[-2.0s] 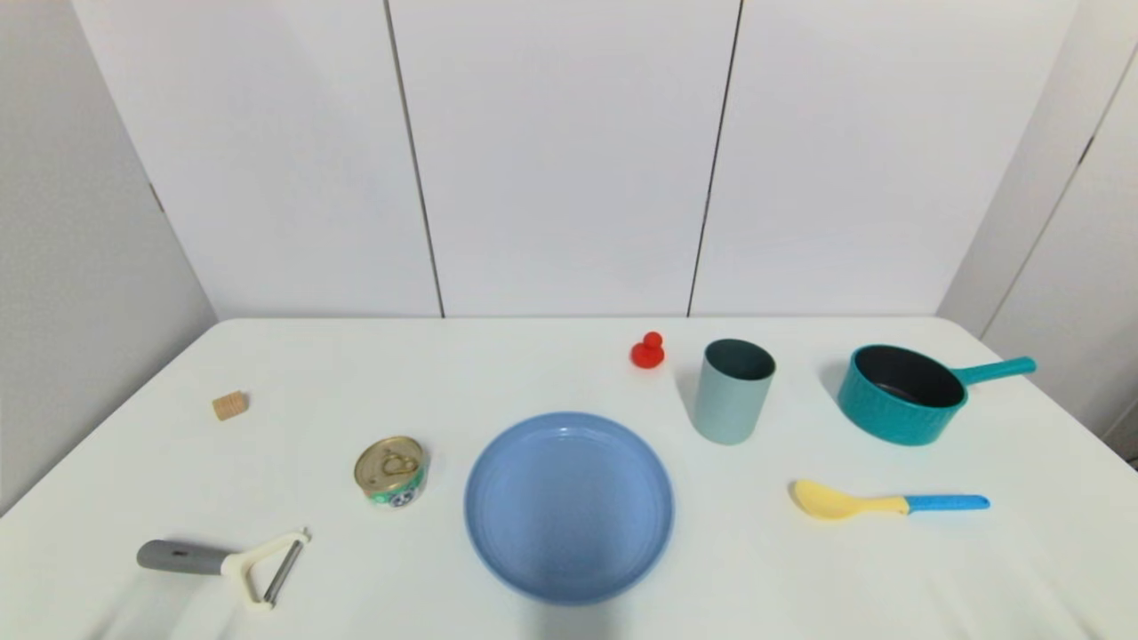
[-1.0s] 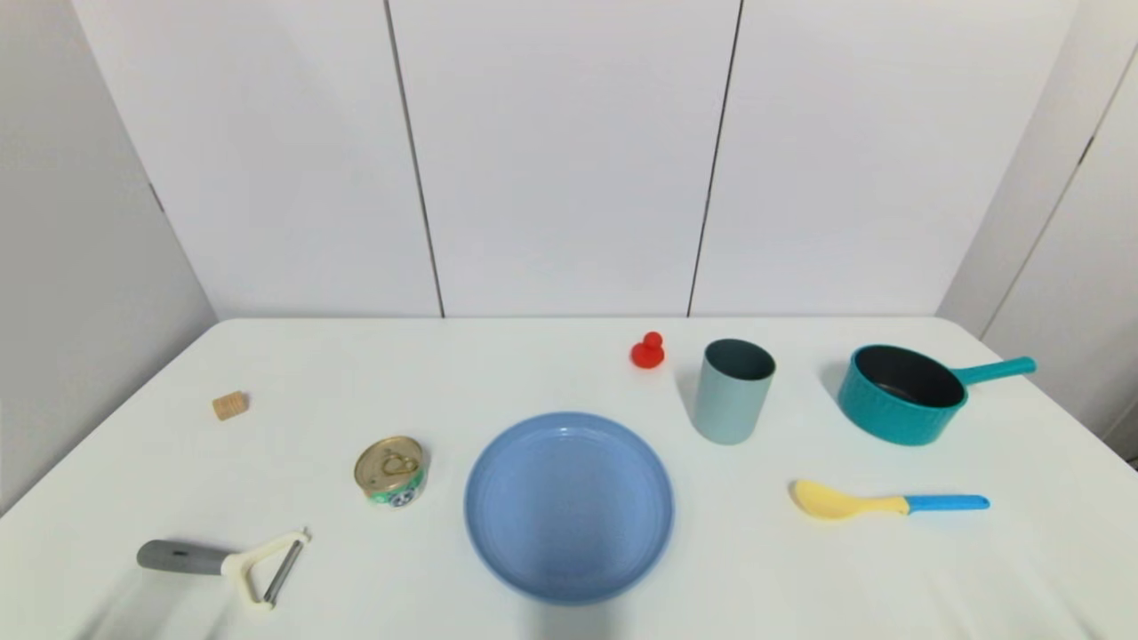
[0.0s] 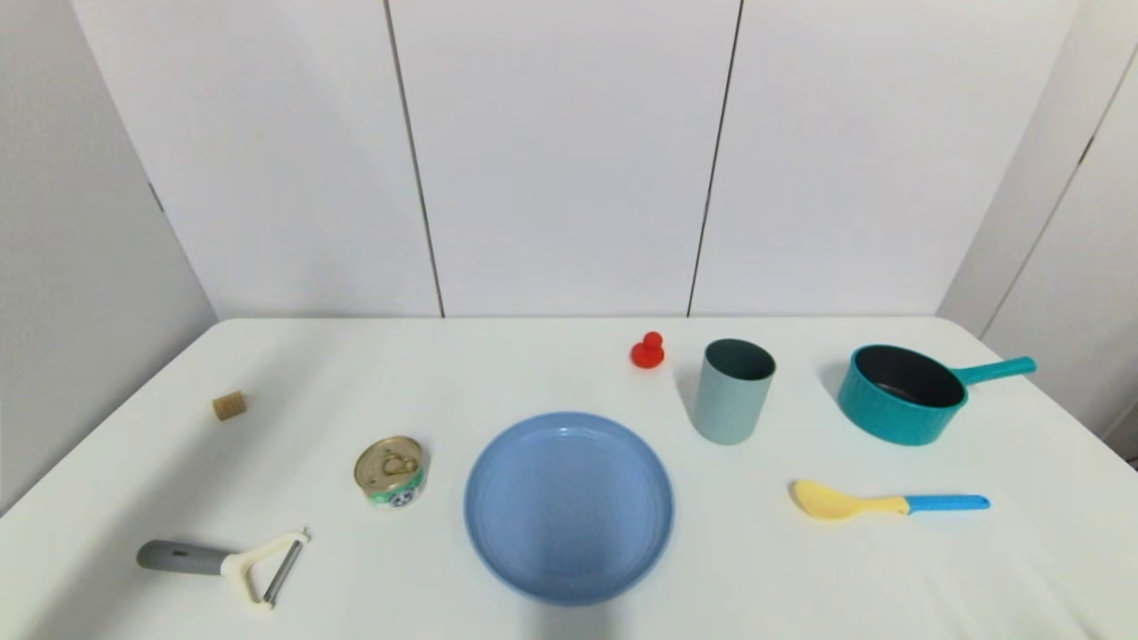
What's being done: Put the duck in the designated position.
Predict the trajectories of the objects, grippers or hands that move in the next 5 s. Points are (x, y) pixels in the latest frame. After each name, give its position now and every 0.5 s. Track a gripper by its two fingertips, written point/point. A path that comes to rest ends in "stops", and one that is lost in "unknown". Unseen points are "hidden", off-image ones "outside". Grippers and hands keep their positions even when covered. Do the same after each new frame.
robot's left gripper: outside (111, 69)/(204, 141) (375, 148)/(444, 223) (520, 237)/(578, 297) (568, 306)/(618, 355) (610, 319)/(664, 356) (621, 332)/(675, 367) stops

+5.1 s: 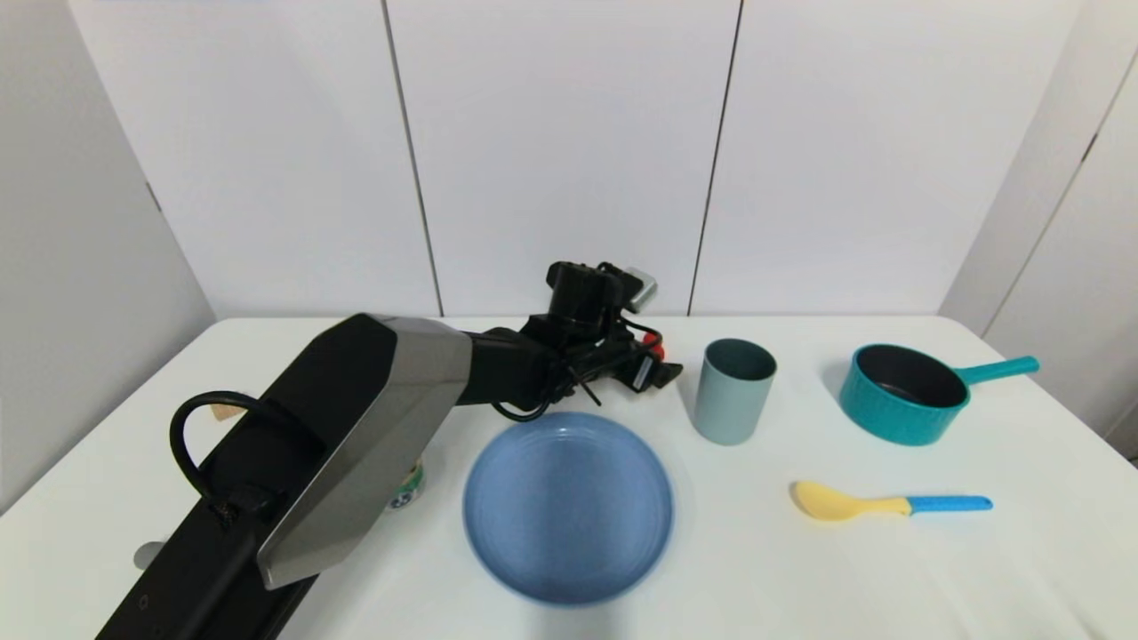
red rubber duck: (647, 350) (647, 350) (647, 350) (648, 350) (651, 350) (660, 318) (584, 188) (423, 59) (287, 35) (331, 292) (362, 453)
robot's left gripper: (616, 330)/(669, 364) (620, 337)/(673, 372) (622, 337)/(675, 371) (622, 337)/(675, 372) (631, 346)/(659, 364) (637, 329)/(658, 343) (614, 209)/(644, 226) (333, 40)/(381, 62) (261, 10)/(304, 38) (321, 279)/(334, 309) (358, 436)/(362, 470)

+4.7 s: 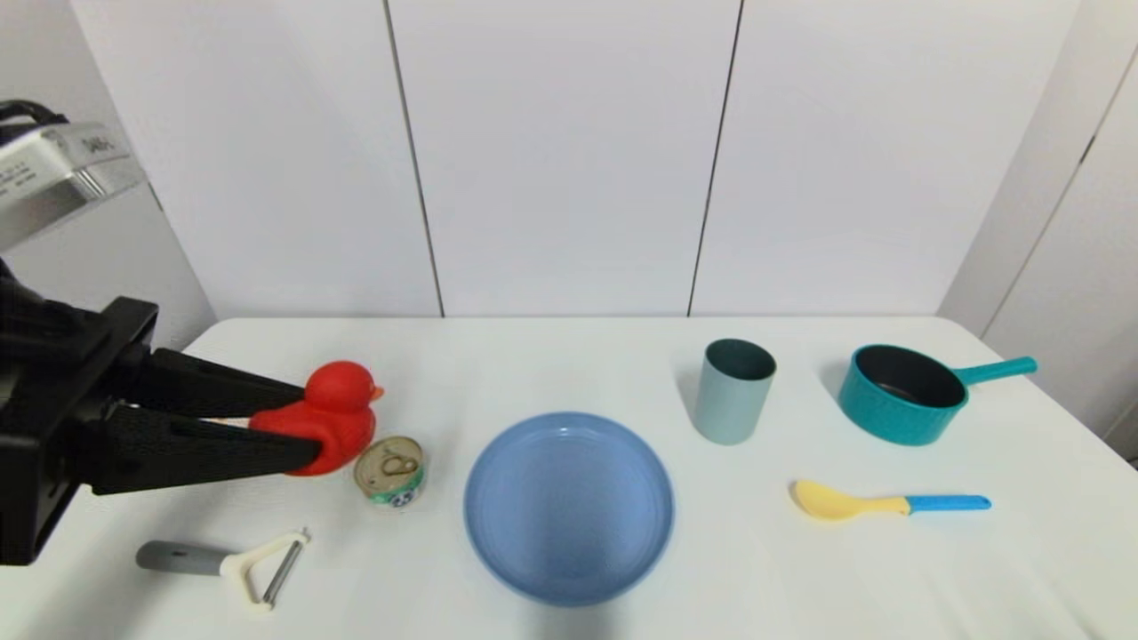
red rubber duck: (322, 421) (397, 480) (402, 522) (402, 563) (411, 570) (416, 575) (416, 583) (416, 588) stops
robot's left gripper: (316, 400)/(318, 434) (391, 465)/(399, 497) (400, 498)/(409, 527) (398, 554)/(404, 576) (409, 558)/(414, 578) (413, 565)/(418, 584) (413, 578)/(417, 597) (413, 578)/(417, 596) (413, 579)/(417, 597) (412, 582)/(416, 599) (405, 550)/(424, 623)

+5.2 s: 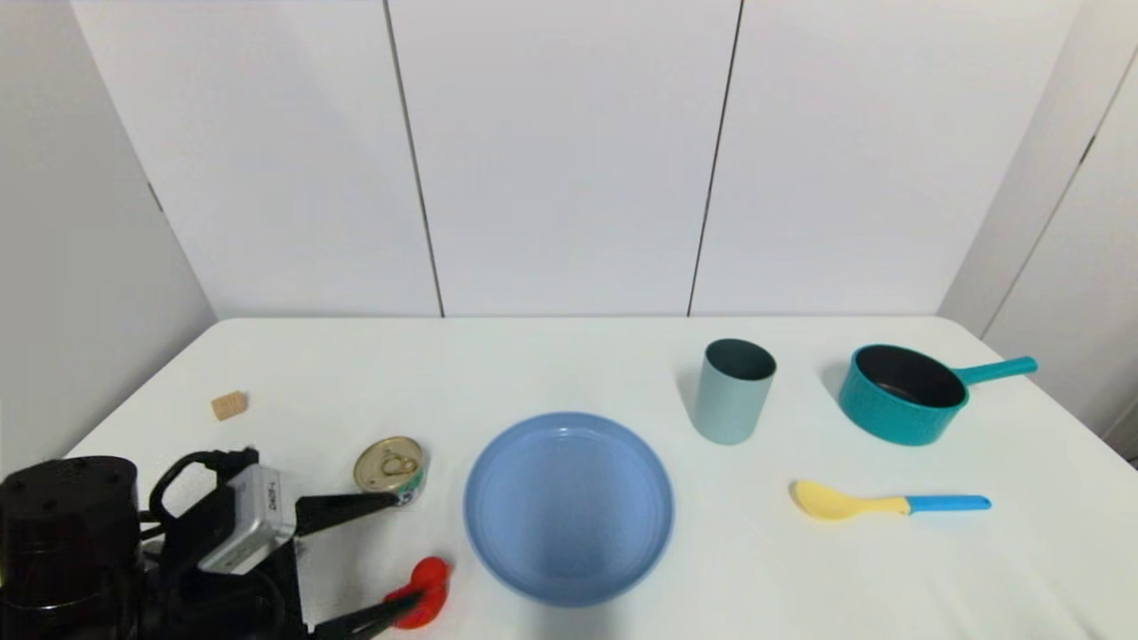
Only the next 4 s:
robot's left gripper: (397, 511)/(425, 593) (289, 340)/(366, 405) outside/(108, 231) outside outside outside stops

